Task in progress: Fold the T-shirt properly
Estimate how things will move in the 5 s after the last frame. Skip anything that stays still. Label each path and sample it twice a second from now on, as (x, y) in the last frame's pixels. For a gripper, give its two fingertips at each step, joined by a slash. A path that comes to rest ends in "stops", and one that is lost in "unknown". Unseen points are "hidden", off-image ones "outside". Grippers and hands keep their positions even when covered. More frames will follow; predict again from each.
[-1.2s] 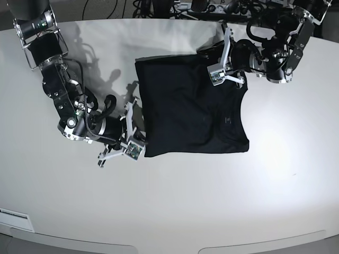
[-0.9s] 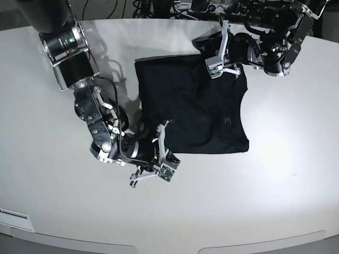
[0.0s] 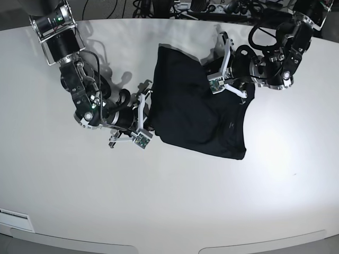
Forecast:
black T-shirt: (200, 105) (193, 122) (196, 121) (200, 121) (201, 121) (192, 117) stops
robot's left gripper: (202, 67)/(202, 67) (210, 83)/(210, 83) (219, 79)/(219, 79) (243, 103)/(243, 103) (247, 126)/(247, 126) (239, 138)/(239, 137) (243, 137)/(243, 136) (237, 69)/(237, 68) outside outside outside
robot's right gripper: (161, 120)/(160, 121) (145, 94)/(145, 95) (159, 148)/(159, 148) (160, 143)/(160, 144) (164, 101)/(164, 102) (141, 124)/(140, 125) (128, 122)/(127, 123) (74, 79)/(73, 80) (70, 5)/(69, 6) outside outside

